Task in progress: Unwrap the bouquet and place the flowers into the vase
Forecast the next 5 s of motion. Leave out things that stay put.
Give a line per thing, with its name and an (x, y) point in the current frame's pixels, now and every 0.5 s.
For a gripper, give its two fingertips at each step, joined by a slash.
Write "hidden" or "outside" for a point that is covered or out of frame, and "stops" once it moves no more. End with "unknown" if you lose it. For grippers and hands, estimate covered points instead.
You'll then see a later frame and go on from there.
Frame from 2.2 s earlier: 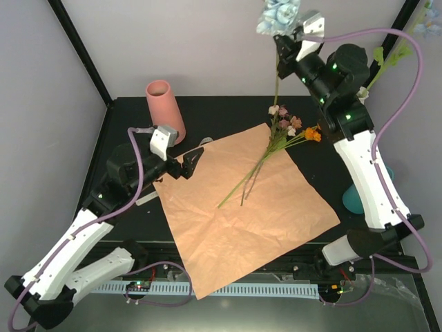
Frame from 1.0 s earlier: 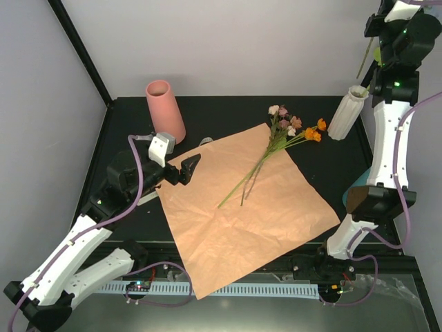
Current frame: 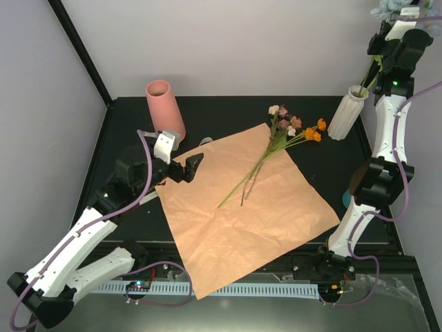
light blue flower stem: (382, 33) (377, 43) (373, 52) stops
rust, cream and mauve rose stem: (275, 149) (275, 149) (275, 149) (275, 149) (275, 149) (275, 149) (275, 149) (276, 143) (278, 132) (267, 111) (244, 81)
robot's left gripper: (178, 142)/(203, 155) (181, 139)/(206, 150) (184, 141)/(208, 152) (185, 149)/(209, 159) (203, 158)/(220, 165) (235, 172)/(245, 175) (242, 182)/(249, 184) (243, 186)/(248, 188) (247, 186)/(247, 186) (244, 149)/(245, 150) (222, 159)/(223, 159)
robot's right gripper: (384, 21)/(388, 21) (370, 33)/(395, 37) (360, 51)/(386, 62) (360, 41)/(389, 53) (306, 74)/(336, 83) (296, 126)/(324, 134) (299, 128)/(329, 133) (297, 127)/(328, 132) (296, 130)/(326, 133) (284, 115)/(313, 118) (255, 105)/(270, 110)

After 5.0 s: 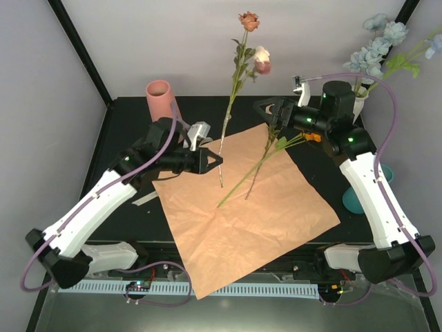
rust, cream and mauve rose stem: (242, 80) (249, 82) (256, 85) (264, 88) (303, 68) (350, 44) (377, 42) (382, 41) (379, 42) (375, 49) (372, 61)
robot's left gripper: (221, 161)/(222, 161) (219, 175)/(219, 176) (220, 173)/(220, 173) (218, 166)/(228, 172) (200, 137)/(225, 149) (189, 133)/(215, 145) (195, 129)/(220, 141) (203, 124)/(227, 136) stops
robot's right gripper: (255, 105)/(270, 109) (249, 103)/(257, 107) (249, 76)/(253, 78) (257, 79)/(257, 79) (298, 55)/(299, 55) (368, 7)/(368, 7) (402, 0)/(403, 0) outside (397, 3)/(398, 3) (373, 45)/(374, 45) (367, 57)/(386, 63)

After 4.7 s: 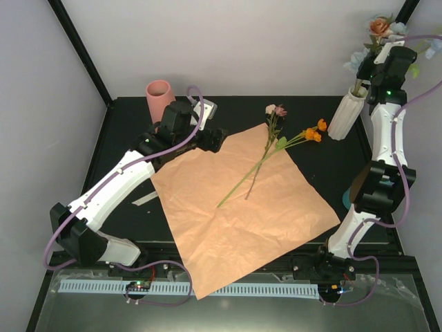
rust, cream and mauve rose stem: (373, 54) (371, 66) (369, 66) stops
orange poppy stem: (280, 153) (280, 153) (280, 153) (280, 153) (280, 153) (280, 153) (280, 152) (281, 120) (279, 88) (283, 76) (291, 76)
robot's left gripper: (203, 122)/(228, 134) (203, 126)/(227, 137) (198, 143)/(222, 152) (207, 167)/(224, 174) (225, 183)/(235, 188) (235, 180)/(242, 184) (240, 184)/(241, 185) (243, 171)/(243, 171) (237, 154)/(238, 155) (239, 160)/(240, 161) (245, 167)/(246, 168)
robot's right gripper: (369, 56)/(376, 58) (366, 60)/(385, 71) (323, 82)/(339, 92) (310, 97)/(330, 104) (298, 124)/(318, 130) (297, 125)/(317, 130) (292, 125)/(314, 129) (292, 125)/(315, 128) (288, 121)/(308, 124) (268, 99)/(275, 106) (273, 83)/(273, 84)

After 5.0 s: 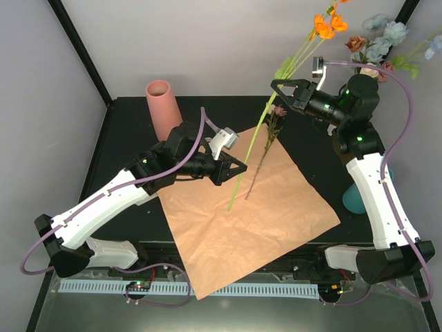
rust, cream and mauve rose stem: (367, 68) (367, 68) (367, 68) (367, 68) (367, 68) (365, 64) (362, 63) stops
orange poppy stem: (291, 76) (307, 65) (323, 54) (364, 50) (382, 57) (393, 49) (392, 43) (392, 41) (394, 37) (398, 37) (400, 37)
robot's left gripper: (245, 167)/(246, 168) (233, 159)/(251, 174) (208, 148)/(233, 163) (197, 146)/(223, 161) (198, 138)/(223, 153) (203, 127)/(228, 140) (203, 124)/(227, 136) (204, 123)/(228, 135) (204, 123)/(228, 136) (207, 127)/(231, 138) (205, 140)/(229, 149)
robot's right gripper: (273, 83)/(273, 84) (278, 80)/(278, 80) (313, 54)/(315, 53) (373, 17)/(376, 17) (409, 10)/(411, 10) (421, 3)/(423, 3) outside (387, 38)/(389, 39) (373, 56)/(383, 59) (366, 62)/(388, 74) (366, 64)/(392, 80)

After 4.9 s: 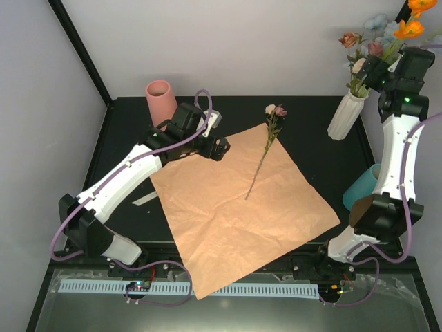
pink and cream rose stem: (268, 140) (268, 140) (268, 140) (268, 140) (268, 140) (267, 127) (267, 106) (272, 93) (277, 80) (283, 76) (291, 78)
robot's left gripper: (206, 138)/(229, 147) (215, 156)/(234, 163) (243, 177)/(253, 182) (242, 188)/(249, 191) (244, 197)/(249, 199) (246, 197)/(247, 197) (239, 175)/(240, 175) (232, 171)/(233, 171) (239, 180)/(240, 180) (238, 186)/(239, 187) (216, 175)/(238, 192)
robot's right gripper: (366, 63)/(392, 79) (360, 83)/(384, 103) (320, 112)/(344, 127) (302, 118)/(329, 128) (297, 121)/(325, 128) (296, 123)/(325, 128) (288, 120)/(315, 124) (262, 104)/(277, 110) (259, 96)/(265, 101) (270, 88)/(271, 88) (281, 89)/(281, 89)

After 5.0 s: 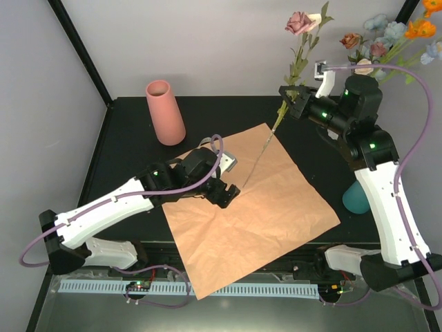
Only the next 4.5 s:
pink and cream rose stem: (291, 78) (322, 62) (361, 48) (382, 43) (384, 39) (384, 39) (376, 54) (371, 61) (373, 65) (378, 70)
robot's left gripper: (217, 175)/(239, 192) (173, 165)/(201, 175) (155, 177)/(182, 180) (161, 178)/(186, 184) (163, 176)/(188, 183) (161, 176)/(186, 183) (161, 175)/(186, 183) (166, 155)/(191, 164) (158, 141)/(186, 151) (143, 168)/(170, 172)
robot's right gripper: (281, 89)/(281, 89) (310, 68)/(310, 68) (374, 35)/(374, 35) (391, 20)/(392, 20) (410, 5)/(411, 5) (397, 25)/(398, 25) (367, 60)/(379, 64) (355, 60)/(381, 73) (299, 98)/(327, 96) (287, 148)/(312, 144)

